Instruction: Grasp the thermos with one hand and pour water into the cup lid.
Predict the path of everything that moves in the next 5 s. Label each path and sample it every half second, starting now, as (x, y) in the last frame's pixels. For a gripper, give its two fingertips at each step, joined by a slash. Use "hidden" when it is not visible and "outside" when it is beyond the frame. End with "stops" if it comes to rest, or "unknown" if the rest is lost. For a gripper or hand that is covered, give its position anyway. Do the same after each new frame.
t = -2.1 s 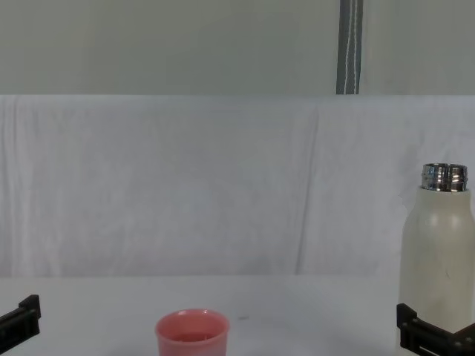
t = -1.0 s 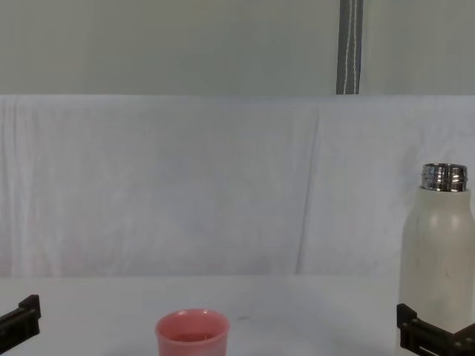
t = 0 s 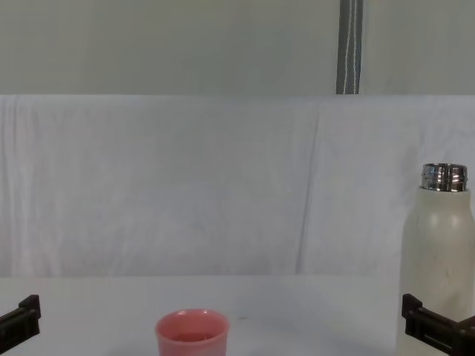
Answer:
cream thermos with steel neck: (437, 283) (437, 283) (437, 283) (436, 282) (435, 282) (434, 281) (433, 281) (432, 281) (431, 281) (431, 281) (427, 247)
robot's right gripper: (405, 295)/outside (413, 289)/outside (408, 289)/outside (402, 292)/(469, 289) (406, 280)/(472, 278) (405, 273)/(470, 271) (399, 273)/(462, 271) (392, 273)/(455, 271) (390, 275)/(451, 272) (391, 274)/(449, 272) (388, 244)/(447, 238)

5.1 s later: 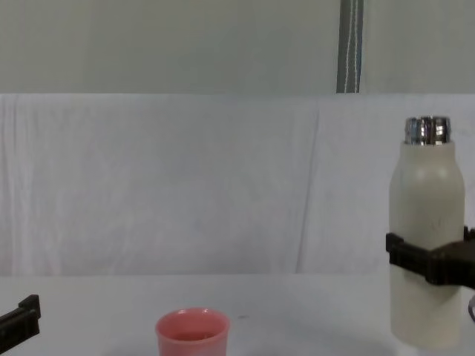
cream thermos with steel neck: (427, 238) (422, 221) (417, 203) (389, 206) (360, 222) (332, 244) (323, 267) (316, 276) (310, 277) (309, 275) (310, 272)
robot's right gripper: (388, 235)/(447, 228) (390, 214)/(449, 204) (384, 215)/(441, 187) (351, 222)/(397, 177) (333, 241)/(370, 188) (313, 264)/(342, 205) (311, 294)/(332, 231) (303, 306)/(319, 242) (296, 307)/(309, 241) (295, 304)/(305, 238) (299, 298)/(306, 232)

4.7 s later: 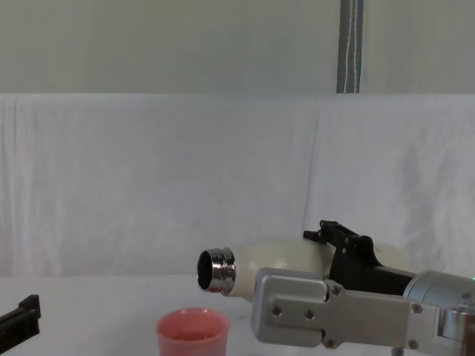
cream thermos with steel neck: (309, 274) (310, 271) (312, 266) (313, 260) (311, 258) (308, 258) (306, 254) stops
robot's right gripper: (297, 301)/(306, 235) (300, 297)/(306, 231) (302, 292)/(307, 226) (302, 286)/(306, 221) (301, 284)/(304, 219) (298, 284)/(301, 219) (296, 281)/(298, 216) (297, 278)/(298, 212) stops

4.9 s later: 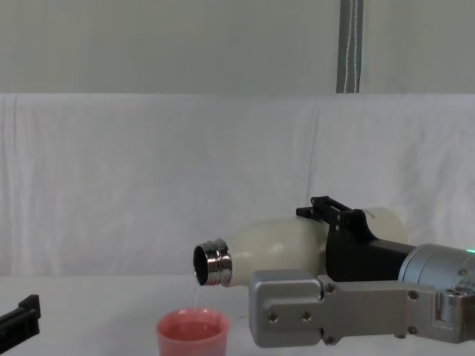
cream thermos with steel neck: (306, 252) (306, 252) (306, 252) (306, 252) (306, 253) (304, 245) (303, 235) (322, 222) (353, 205) (375, 202) (396, 204)
robot's right gripper: (297, 278)/(299, 212) (297, 278)/(299, 212) (297, 278)/(299, 212) (297, 278)/(299, 212) (297, 279)/(299, 213) (294, 275)/(301, 209) (289, 263)/(307, 198) (302, 250)/(331, 189) (320, 224)/(365, 174) (339, 210)/(394, 174) (360, 205)/(418, 184)

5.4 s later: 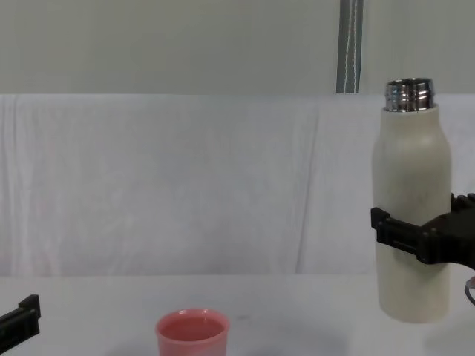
cream thermos with steel neck: (412, 205) (429, 242) (443, 264) (447, 277) (448, 279) (450, 280) (450, 281) stops
robot's right gripper: (373, 208)/(432, 194) (390, 240)/(449, 232) (405, 258)/(464, 253) (407, 269)/(466, 266) (408, 271)/(467, 269) (411, 273)/(469, 271) (411, 275)/(470, 273) (409, 277)/(468, 275) (408, 278)/(470, 276) (408, 278)/(470, 276) (409, 274)/(471, 272)

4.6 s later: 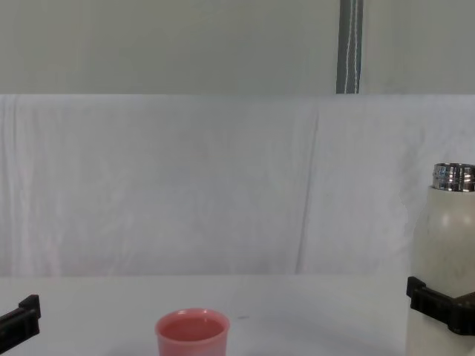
robot's right gripper: (408, 277)/(470, 275) (409, 273)/(471, 272) (411, 272)/(474, 270) (417, 273)/outside (427, 278)/outside (435, 290)/outside (412, 304)/outside (388, 324)/(460, 315) (389, 330)/(460, 322) stops

